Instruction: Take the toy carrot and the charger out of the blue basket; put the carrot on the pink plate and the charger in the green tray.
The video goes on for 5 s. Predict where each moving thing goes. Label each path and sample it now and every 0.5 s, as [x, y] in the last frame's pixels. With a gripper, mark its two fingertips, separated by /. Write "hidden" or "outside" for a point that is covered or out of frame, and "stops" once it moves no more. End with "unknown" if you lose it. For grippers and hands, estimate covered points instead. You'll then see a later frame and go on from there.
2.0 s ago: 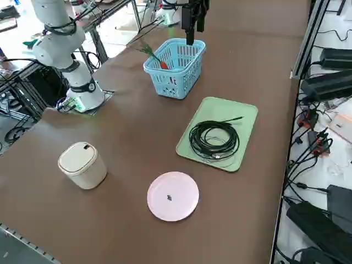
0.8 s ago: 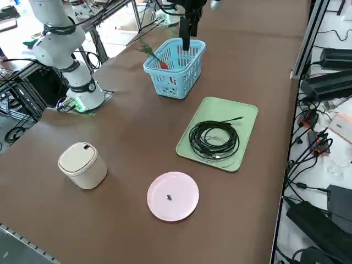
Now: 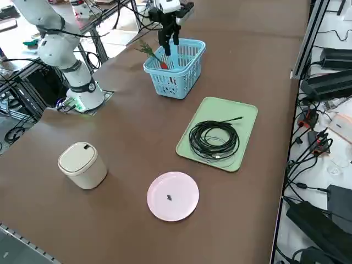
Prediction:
toy carrot with green leaves: [162, 64] [162, 64] [162, 64] [162, 64] [162, 61] [163, 56] [163, 50] [161, 50] [158, 51] [158, 90] [158, 143]
gripper: [168, 55]/[177, 45] [166, 72]/[174, 62] [163, 73]/[171, 64] [161, 75]/[169, 66] [161, 75]/[169, 68] [164, 74]/[166, 72] [164, 65]/[166, 63] [166, 40]/[168, 38] [161, 53]/[163, 51] [154, 98]/[157, 96] [156, 153]/[158, 150]

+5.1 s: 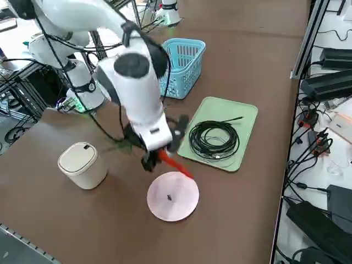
toy carrot with green leaves: [158, 156] [163, 166] [168, 176] [169, 183] [169, 189] stops
gripper: [159, 165]/[161, 161] [173, 179]/[174, 175] [172, 184]/[174, 180] [171, 190]/[174, 182] [168, 196]/[176, 174] [173, 195]/[181, 172] [181, 149]/[190, 127] [182, 75]/[194, 61] [182, 52]/[194, 43] [181, 52]/[192, 46] [179, 63]/[190, 56]

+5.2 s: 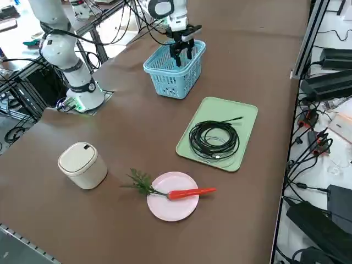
white charger with cable: hidden hidden hidden hidden hidden hidden hidden hidden [182, 61] [185, 52] [188, 41]
gripper: [179, 66]/[190, 59] [180, 74]/[191, 67] [181, 81]/[192, 73] [183, 83]/[193, 76] [188, 82]/[192, 79] [190, 80]/[191, 80] [189, 76]/[189, 76] [187, 66]/[188, 66] [184, 55]/[184, 54] [184, 40]/[185, 39] [189, 31]/[189, 31]

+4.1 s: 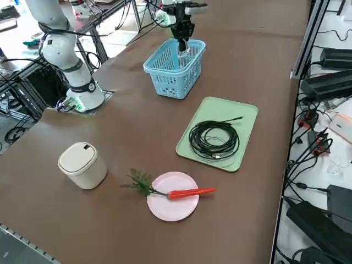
white charger with cable: [182, 61] [185, 50] [189, 38] [197, 50] [205, 63] [212, 76] [219, 90] [222, 105] [221, 121] [219, 125] [218, 127]
gripper: [184, 51]/[184, 51] [185, 37]/[185, 37] [191, 29]/[192, 29] [202, 33]/[202, 33] [208, 58]/[208, 58] [221, 76]/[221, 76] [224, 84]/[224, 84] [223, 94]/[224, 92] [221, 99]/[224, 94] [224, 97]/[229, 87] [223, 72]/[231, 60]

